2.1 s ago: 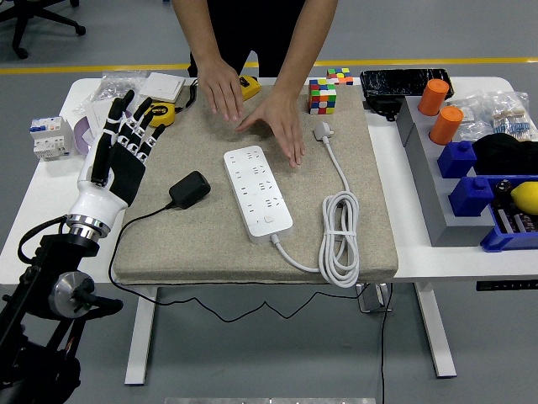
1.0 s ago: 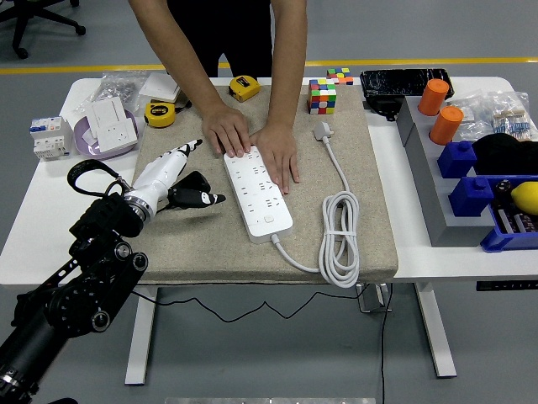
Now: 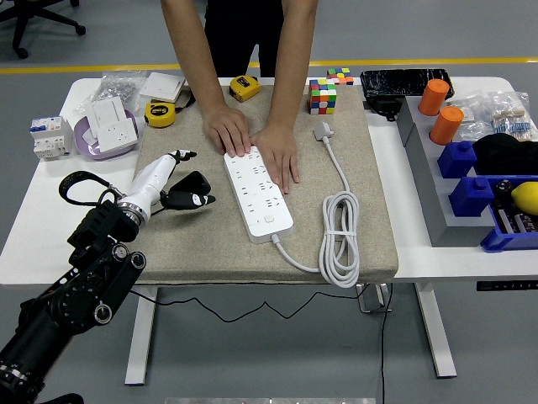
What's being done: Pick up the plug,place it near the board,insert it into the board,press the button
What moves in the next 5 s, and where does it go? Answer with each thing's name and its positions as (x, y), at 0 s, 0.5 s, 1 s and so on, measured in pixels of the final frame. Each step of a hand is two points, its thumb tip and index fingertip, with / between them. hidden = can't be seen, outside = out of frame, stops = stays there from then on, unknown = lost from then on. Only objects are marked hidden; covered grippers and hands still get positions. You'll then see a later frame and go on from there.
black power adapter plug: (190, 189) (190, 189) (190, 189) (191, 188) (195, 181) (224, 169) (247, 170) (240, 177) (234, 182) (230, 181) (229, 184)
white and black robot hand: (214, 199)/(196, 155) (209, 199)/(192, 156) (203, 204)/(187, 169) (200, 202)/(184, 177) (205, 193)/(187, 172) (235, 182)/(216, 160) (255, 183)/(238, 159) (247, 189)/(230, 165) (241, 194)/(225, 170) (238, 194)/(223, 169) (237, 198)/(222, 172)

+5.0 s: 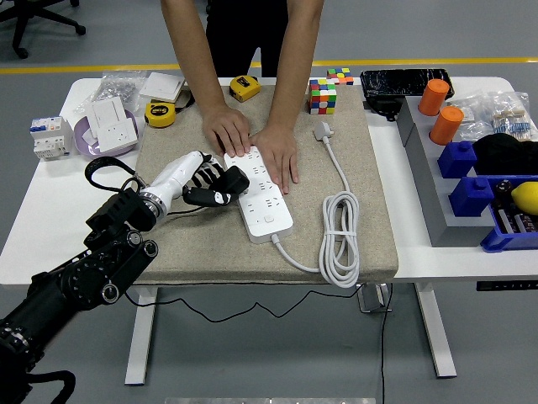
white and black robot hand: (237, 198)/(222, 172) (232, 203)/(220, 173) (235, 205)/(223, 173) (237, 205)/(227, 170) (233, 175)/(223, 145) (212, 106)/(201, 93) (155, 140)/(182, 139) (220, 190)/(217, 177) (235, 204)/(222, 184) (243, 211)/(219, 187) (255, 212)/(228, 183)

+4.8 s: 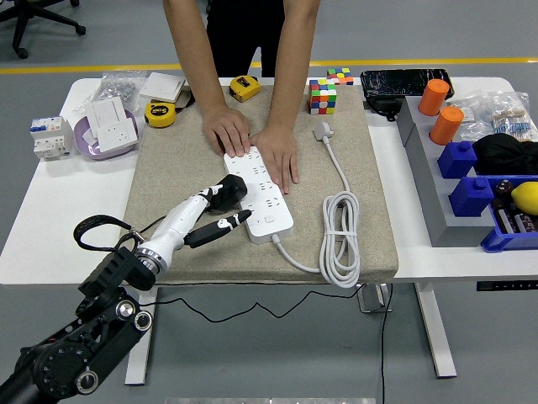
white and black robot hand: (250, 212)/(224, 185) (261, 212)/(235, 179) (271, 218)/(246, 182) (278, 218)/(258, 179) (271, 208)/(249, 166) (262, 215)/(238, 173) (274, 224)/(252, 179) (282, 223)/(263, 180) (274, 234)/(272, 191) (263, 242)/(274, 207) (258, 246)/(273, 219)

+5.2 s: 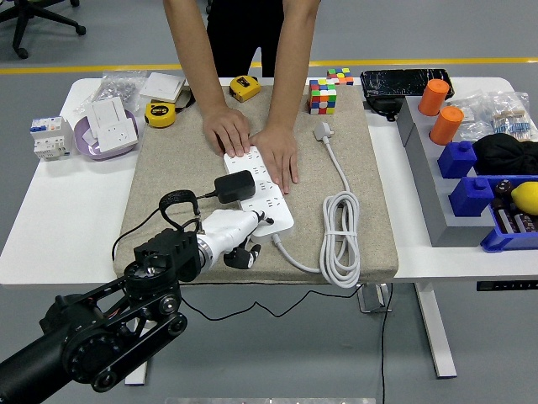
white and black robot hand: (259, 247)/(273, 221) (260, 244)/(273, 216) (256, 248)/(271, 218) (263, 234)/(279, 203) (291, 220)/(289, 168) (264, 190)/(248, 150) (276, 226)/(278, 185) (261, 236)/(275, 202) (256, 244)/(272, 215) stops

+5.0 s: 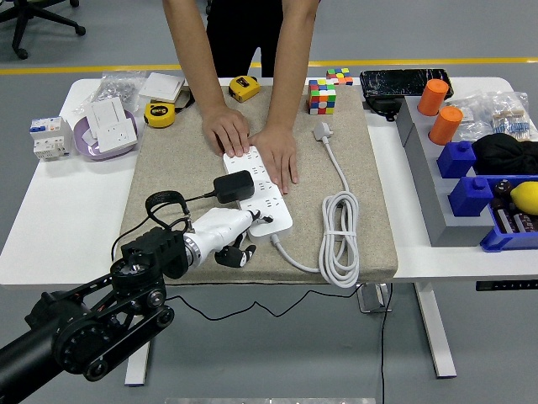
white and black robot hand: (254, 247)/(272, 220) (265, 215)/(279, 188) (280, 167)/(280, 135) (266, 164)/(249, 125) (248, 190)/(235, 151) (244, 200)/(236, 162) (242, 200)/(232, 169) (243, 192)/(233, 164) (245, 177)/(237, 157) (251, 177)/(241, 155) (247, 210)/(230, 171)

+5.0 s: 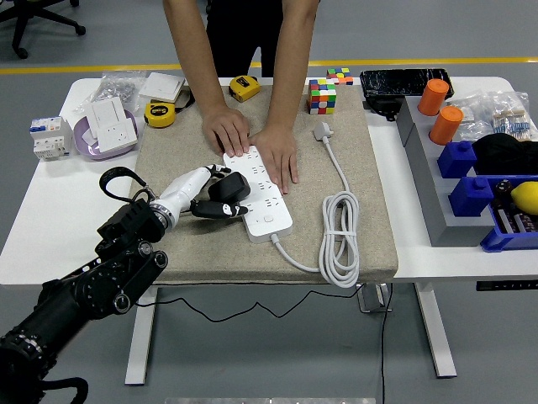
black power adapter plug: (230, 189) (230, 188) (238, 185) (239, 184) (237, 167) (207, 164) (204, 180) (201, 187) stops
white and black robot hand: (247, 210)/(230, 171) (237, 206)/(225, 172) (241, 202)/(231, 173) (244, 200)/(233, 171) (245, 184)/(230, 157) (215, 179)/(200, 153) (210, 195)/(200, 167) (211, 198)/(199, 164) (200, 172)/(185, 130) (112, 110)/(117, 86) (0, 164)/(34, 120)
human hand on the left: (248, 134)/(247, 151) (248, 134)/(247, 151) (248, 134)/(247, 151) (248, 134)/(247, 151) (248, 134)/(247, 151) (248, 134)/(247, 151) (248, 134)/(247, 151) (245, 118)/(243, 133) (240, 86)/(235, 98) outside outside
human hand on the right: (247, 141)/(277, 183) (247, 141)/(277, 183) (247, 141)/(277, 183) (247, 141)/(277, 183) (247, 141)/(277, 183) (247, 141)/(277, 183) (247, 141)/(278, 182) (262, 97)/(286, 122) (293, 9)/(299, 8) outside outside

